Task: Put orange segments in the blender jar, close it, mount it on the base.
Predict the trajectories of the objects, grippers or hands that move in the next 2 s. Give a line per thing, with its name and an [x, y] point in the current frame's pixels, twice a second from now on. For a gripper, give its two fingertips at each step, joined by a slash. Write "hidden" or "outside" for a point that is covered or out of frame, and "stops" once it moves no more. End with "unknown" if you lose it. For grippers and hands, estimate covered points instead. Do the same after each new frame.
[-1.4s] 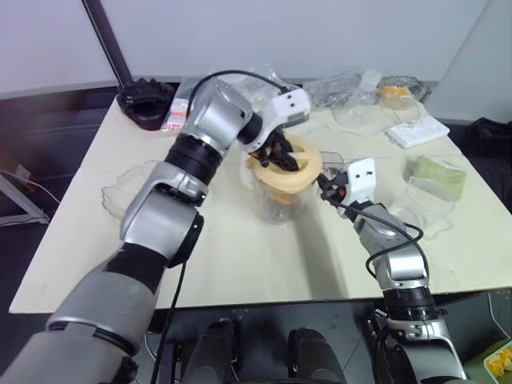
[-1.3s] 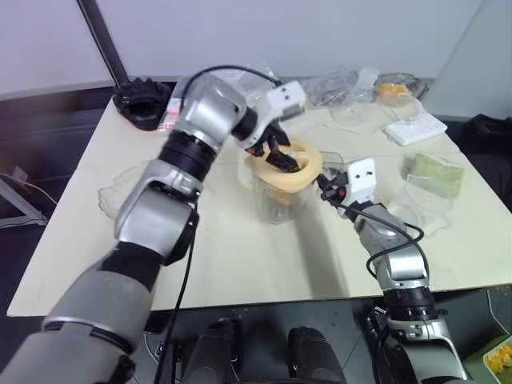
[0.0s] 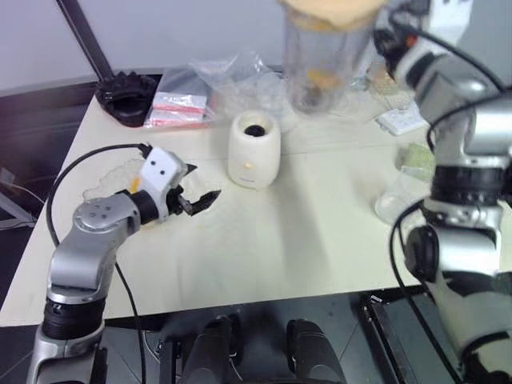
clear blender jar: [330, 48] [270, 72] [262, 80] [261, 87] [259, 91]
pale orange blender lid: [332, 2] [271, 19] [264, 26] [263, 36] [259, 44]
left gripper: [221, 190]/[198, 166] [213, 181]/[186, 159] [214, 181]/[186, 160] [217, 181]/[190, 162] [221, 181]/[193, 162]
right gripper: [374, 33]/[383, 29] [309, 52]/[319, 48] [300, 62]/[310, 58] [298, 70]/[307, 66] [295, 74]/[305, 70]

